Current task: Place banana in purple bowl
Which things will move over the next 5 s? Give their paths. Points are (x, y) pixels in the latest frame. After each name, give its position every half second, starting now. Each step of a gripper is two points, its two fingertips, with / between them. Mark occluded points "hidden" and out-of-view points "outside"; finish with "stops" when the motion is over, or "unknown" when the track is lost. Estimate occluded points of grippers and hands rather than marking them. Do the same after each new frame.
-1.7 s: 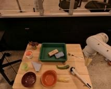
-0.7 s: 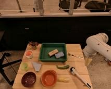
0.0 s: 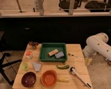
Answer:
robot's right gripper: (85, 65)/(82, 52) (85, 65)/(83, 53) (80, 67)/(80, 55) (76, 73)/(75, 59) (73, 76)/(71, 61) (72, 76)/(70, 62) (72, 78)/(70, 63) (72, 84)/(70, 69) (71, 88)/(69, 73) (66, 88)/(64, 73) (66, 88)/(63, 73)

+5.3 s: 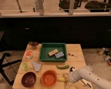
yellow banana: (63, 80) (63, 80) (63, 80) (63, 78) (64, 76) (64, 75) (62, 76) (56, 77) (53, 78) (52, 76) (48, 74)
robot's right gripper: (66, 88)/(63, 73) (65, 85)/(63, 76) (65, 81)/(65, 80) (66, 78)/(65, 77) (67, 76)/(67, 75) (68, 75)/(68, 74) (65, 74)/(65, 74) (57, 77)/(57, 76) (56, 77)/(56, 76) (56, 76)/(55, 75) (51, 71)/(51, 70)

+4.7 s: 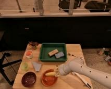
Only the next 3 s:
yellow banana: (52, 74) (45, 73) (38, 73) (32, 75) (29, 78) (27, 80) (27, 80)
robot's right gripper: (54, 74)/(54, 73) (49, 71)/(48, 70) (40, 72)/(40, 71) (34, 72)/(33, 72) (31, 75)/(30, 74) (29, 78)/(28, 78) (31, 80)/(26, 76)

